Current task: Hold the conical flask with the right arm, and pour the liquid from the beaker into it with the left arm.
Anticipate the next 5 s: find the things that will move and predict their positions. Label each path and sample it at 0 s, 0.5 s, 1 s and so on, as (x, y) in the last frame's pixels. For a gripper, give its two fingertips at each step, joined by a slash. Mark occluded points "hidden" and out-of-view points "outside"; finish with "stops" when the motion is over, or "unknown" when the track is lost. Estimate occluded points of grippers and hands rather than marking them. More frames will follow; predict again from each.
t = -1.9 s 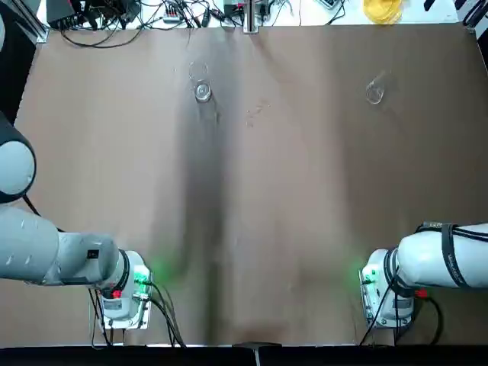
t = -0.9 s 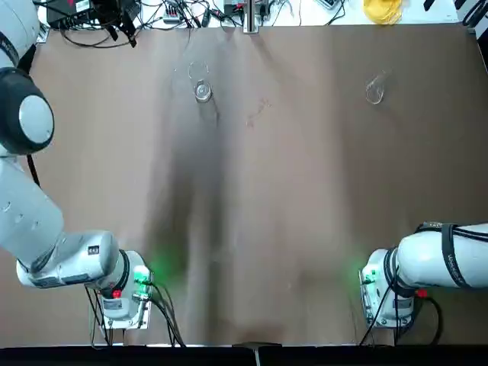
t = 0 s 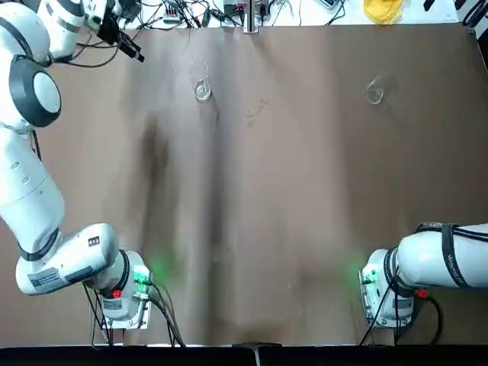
clear glass beaker: (201, 82) (201, 82) (201, 82) (201, 82) (201, 82) (202, 79) (203, 79) (204, 79) (206, 79) (208, 72) (208, 60)
left gripper: (138, 50)/(143, 61) (154, 53)/(156, 68) (167, 64)/(168, 81) (181, 73)/(180, 91) (188, 75)/(188, 94) (195, 68)/(196, 87) (200, 70)/(200, 90) (203, 72)/(204, 91) (206, 72)/(207, 91) (208, 67)/(209, 86) (207, 56)/(209, 76)
right gripper: (426, 11)/(457, 8) (426, 11)/(457, 8) (426, 11)/(457, 9) (423, 9)/(454, 7) (421, 6)/(451, 4) (421, 6)/(451, 4) (407, 14)/(436, 11) (397, 21)/(422, 14) (396, 29)/(410, 20) (398, 42)/(402, 32) (401, 58)/(402, 41)

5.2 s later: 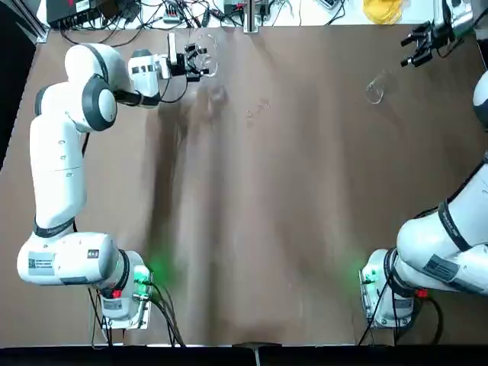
clear glass beaker: (207, 56) (213, 43) (219, 37) (224, 36) (230, 36) (235, 37) (240, 38) (245, 40) (250, 42) (255, 44) (260, 46)
clear conical flask: (377, 88) (377, 88) (377, 88) (377, 89) (377, 90) (377, 90) (367, 87) (354, 82) (340, 76) (313, 81) (289, 86)
left gripper: (207, 51)/(209, 72) (211, 40)/(215, 60) (216, 34)/(220, 54) (220, 33)/(225, 53) (226, 33)/(230, 53) (231, 33)/(235, 54) (235, 34)/(239, 55) (240, 35)/(243, 57) (244, 36)/(247, 58) (250, 37)/(252, 61) (255, 39)/(256, 64)
right gripper: (402, 65)/(402, 44) (393, 83)/(393, 64) (387, 88)/(386, 69) (384, 86)/(383, 69) (382, 85)/(382, 71) (381, 84)/(381, 73) (371, 79)/(371, 69) (356, 73)/(356, 63) (341, 66)/(341, 57) (313, 70)/(314, 61) (288, 75)/(290, 65)

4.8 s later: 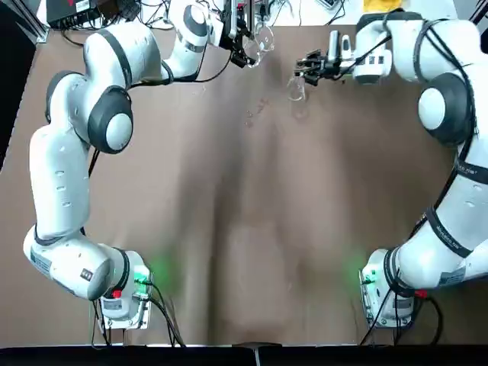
clear glass beaker: (258, 45) (260, 48) (258, 52) (256, 53) (254, 54) (253, 55) (253, 57) stops
clear conical flask: (297, 85) (283, 88) (281, 92) (275, 96) (269, 99) (265, 100) (267, 95) stops
left gripper: (253, 38)/(255, 62) (254, 41)/(256, 66) (252, 44)/(252, 69) (250, 45)/(250, 70) (249, 47)/(248, 71) (248, 48)/(246, 72) stops
right gripper: (295, 73)/(297, 64) (282, 77)/(284, 68) (279, 81)/(281, 72) (272, 84)/(275, 75) (265, 87)/(268, 78) (261, 88)/(265, 78) (262, 83)/(266, 74) stops

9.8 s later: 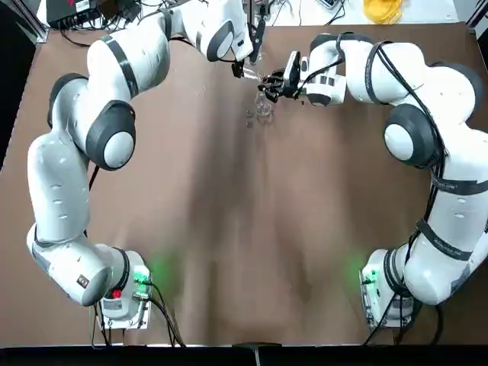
clear glass beaker: (249, 65) (249, 65) (249, 64) (247, 58) (245, 51) (242, 43) (229, 48) (213, 56) (200, 69) (195, 81) (192, 86)
clear conical flask: (263, 100) (263, 100) (263, 100) (263, 100) (264, 99) (264, 99) (279, 92) (298, 82) (312, 78) (323, 84) (342, 89)
left gripper: (247, 52)/(242, 76) (247, 52)/(242, 76) (247, 51)/(242, 76) (244, 47)/(240, 71) (240, 41)/(238, 66) (236, 35)/(236, 60) (224, 42)/(225, 65) (211, 51)/(211, 73) (200, 63)/(199, 84) (195, 74)/(194, 95) (192, 80)/(191, 101)
right gripper: (258, 87)/(262, 79) (258, 87)/(262, 79) (258, 87)/(262, 79) (258, 87)/(262, 78) (258, 86)/(262, 78) (258, 86)/(262, 78) (274, 79)/(278, 71) (294, 71)/(297, 63) (311, 69)/(314, 60) (323, 75)/(326, 66) (343, 78)/(345, 69)

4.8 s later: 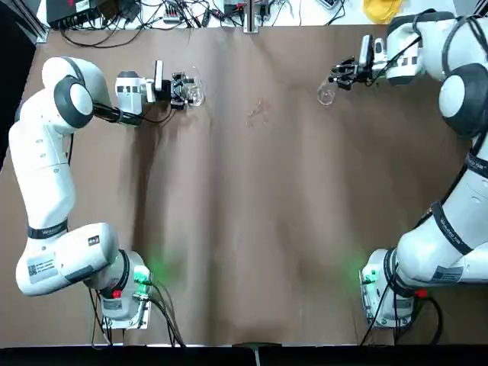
clear conical flask: (329, 90) (362, 89) (376, 101) stops
left gripper: (194, 81)/(192, 101) (189, 80)/(188, 101) (178, 75)/(178, 96) (162, 62)/(164, 77) (147, 51)/(153, 61) (133, 44)/(149, 51) (117, 37)/(138, 43) (104, 31)/(128, 35) (101, 31)/(127, 32) stops
right gripper: (329, 79)/(332, 70) (363, 77)/(365, 68) (380, 93)/(380, 83) (381, 97)/(380, 81) (385, 98)/(384, 78) (395, 90)/(393, 68) (396, 68)/(396, 50) (395, 49)/(396, 35) (381, 43)/(387, 31) (389, 29)/(405, 22) (396, 17)/(419, 15)

